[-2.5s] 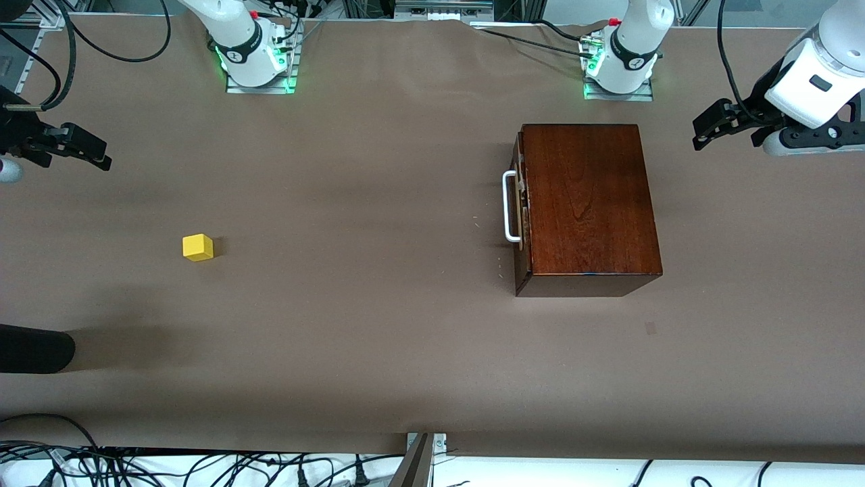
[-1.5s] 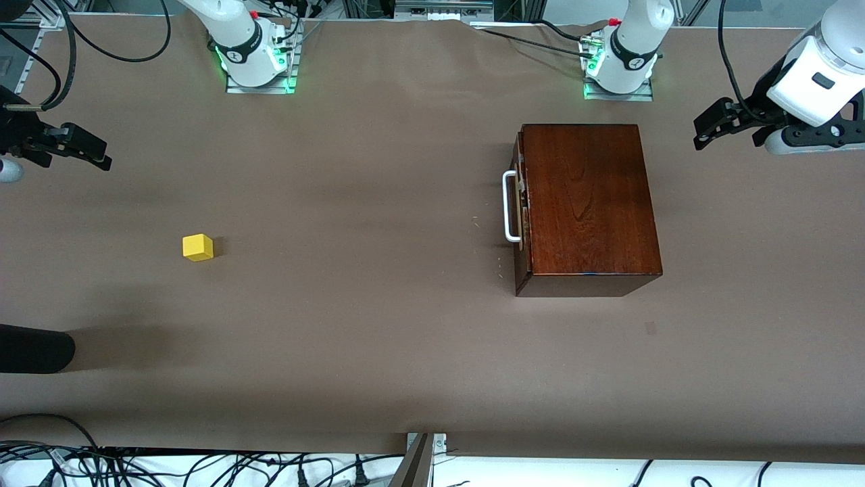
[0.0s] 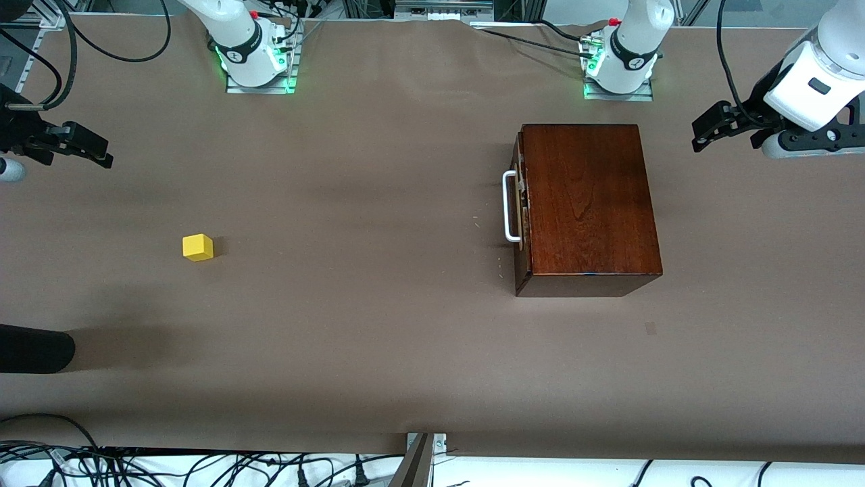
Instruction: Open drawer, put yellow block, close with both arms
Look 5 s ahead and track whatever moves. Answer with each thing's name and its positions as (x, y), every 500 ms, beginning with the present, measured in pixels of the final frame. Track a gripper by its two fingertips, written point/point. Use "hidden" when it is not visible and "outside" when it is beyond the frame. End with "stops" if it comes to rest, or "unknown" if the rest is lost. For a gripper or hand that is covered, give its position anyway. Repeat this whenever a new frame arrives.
wooden drawer with white handle: (573, 207) (573, 207) (573, 207) (573, 207) (573, 207) (573, 207) (573, 207) (573, 207) (573, 207) (573, 207) (549, 207)
robot's left gripper: (696, 145)/(751, 142) (696, 145)/(751, 142) (686, 143)/(741, 141) (615, 148)/(668, 144) (504, 166)/(551, 159) (466, 182)/(506, 177) (463, 198)/(501, 195) (475, 211)/(514, 210) (472, 214)/(509, 214) (470, 215)/(507, 213) (447, 210)/(483, 206)
robot's right gripper: (53, 160)/(108, 163) (53, 160)/(108, 163) (54, 160)/(108, 163) (54, 160)/(108, 163) (54, 160)/(109, 163) (55, 160)/(109, 163) (55, 160)/(110, 163) (56, 160)/(111, 163) (59, 162)/(114, 165) (63, 165)/(117, 168) (98, 191)/(146, 193)

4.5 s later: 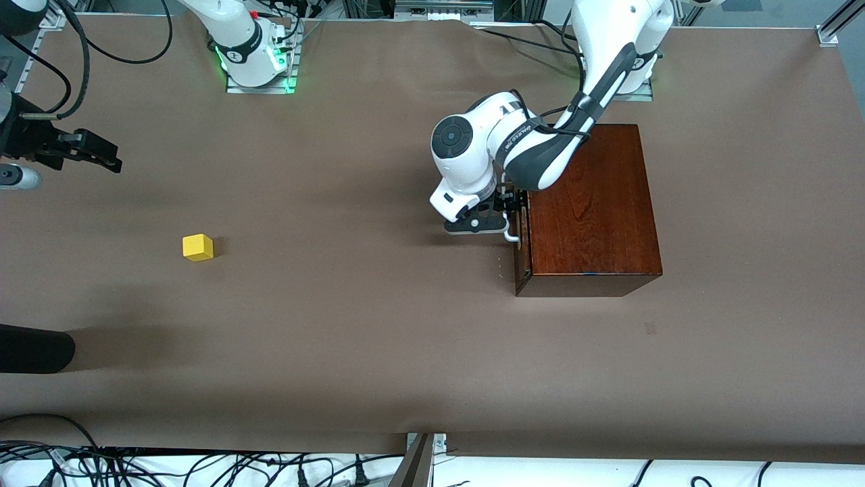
yellow block: (197, 248) (197, 248) (197, 248) (197, 248) (197, 248) (197, 248) (197, 248) (197, 248) (195, 251) (177, 248) (164, 241)
wooden drawer with white handle: (573, 207) (549, 207) (534, 207) (521, 207) (516, 207) stops
robot's left gripper: (470, 215)/(507, 213) (446, 210)/(483, 205) (432, 209)/(469, 204) (418, 207)/(455, 202) (416, 208)/(452, 203) (410, 206)/(447, 202) (411, 188)/(447, 183) (413, 160)/(453, 152) (467, 160)/(514, 151) (592, 153)/(646, 148) (692, 155)/(745, 152)
robot's right gripper: (64, 165)/(117, 168) (99, 191)/(147, 193) (125, 210)/(169, 208) (137, 224)/(177, 217) (153, 233)/(192, 225) (163, 244)/(200, 236) (169, 249)/(205, 241) (175, 250)/(206, 243) (182, 252)/(203, 247) (156, 252)/(180, 246) (146, 242)/(172, 232)

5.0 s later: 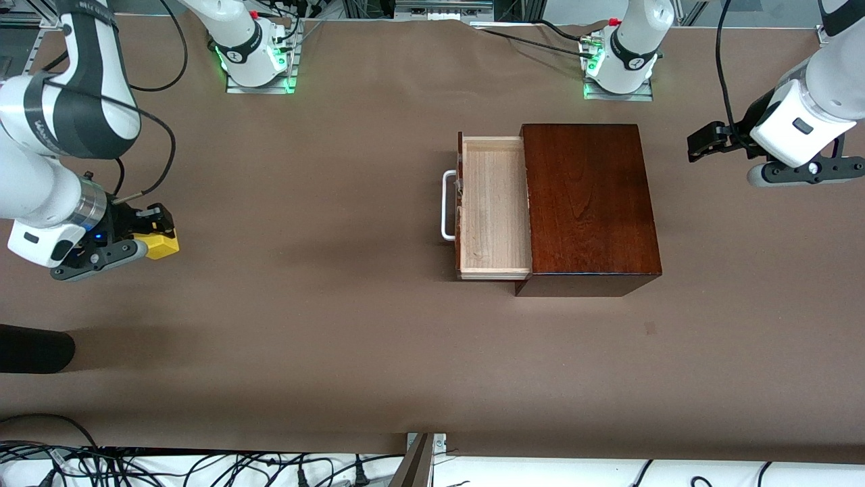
yellow block: (160, 243) (222, 218) (284, 192) (351, 160) (397, 148) (431, 158) (460, 172) (476, 185) (484, 196) (489, 208) (493, 207)
robot's left gripper: (691, 155)/(745, 152) (685, 157)/(738, 155) (683, 162)/(736, 160) (684, 165)/(737, 163) (690, 165)/(744, 163) (688, 168)/(742, 166) stops
robot's right gripper: (144, 243)/(170, 234) (199, 229)/(225, 214) (265, 197)/(287, 177) (338, 165)/(355, 141) (384, 156)/(396, 131) (419, 171)/(428, 147) (451, 180)/(458, 157) (468, 194)/(474, 172) (478, 208)/(483, 187) (483, 220)/(488, 200) (487, 217)/(491, 198)

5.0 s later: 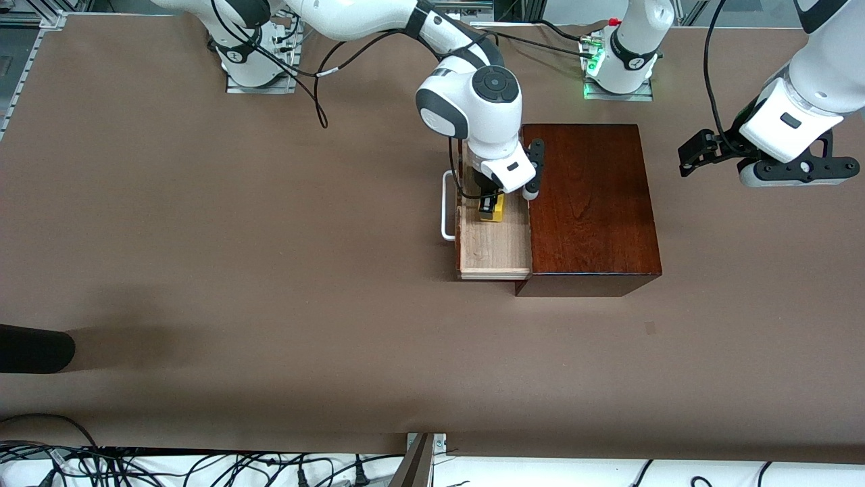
robot's left gripper: (684, 171)/(737, 169) (683, 171)/(737, 169) (683, 171)/(737, 169) (680, 170)/(733, 169) (671, 167)/(726, 167) (671, 172)/(729, 173) (633, 168)/(689, 173) (586, 165)/(638, 174) (499, 162)/(547, 160) (431, 157)/(471, 139) (398, 179)/(423, 156)
robot's right gripper: (487, 217)/(491, 198) (489, 219)/(492, 199) (481, 227)/(486, 194) (479, 216)/(486, 182) (449, 213)/(462, 176) (356, 245)/(384, 207) (274, 255)/(314, 223) (193, 242)/(242, 223) (123, 218)/(175, 214) (70, 190)/(123, 191) (75, 187)/(127, 189)

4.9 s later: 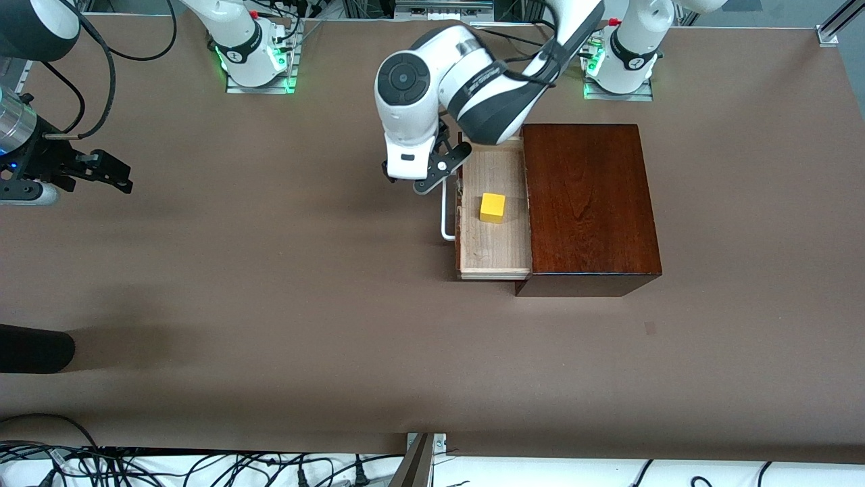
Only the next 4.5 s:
wooden drawer with white handle: (510, 207) (510, 207) (510, 207) (510, 207) (514, 208) (517, 210) (546, 208) (574, 207) stops
robot's left gripper: (402, 174)/(432, 149) (404, 183)/(414, 173) (423, 192)/(423, 192) (435, 205)/(435, 205) (437, 208)/(437, 207) (441, 209)/(441, 209) (471, 209)/(471, 209) (513, 220)/(513, 219) (495, 196)/(508, 185) (562, 184)/(607, 165)

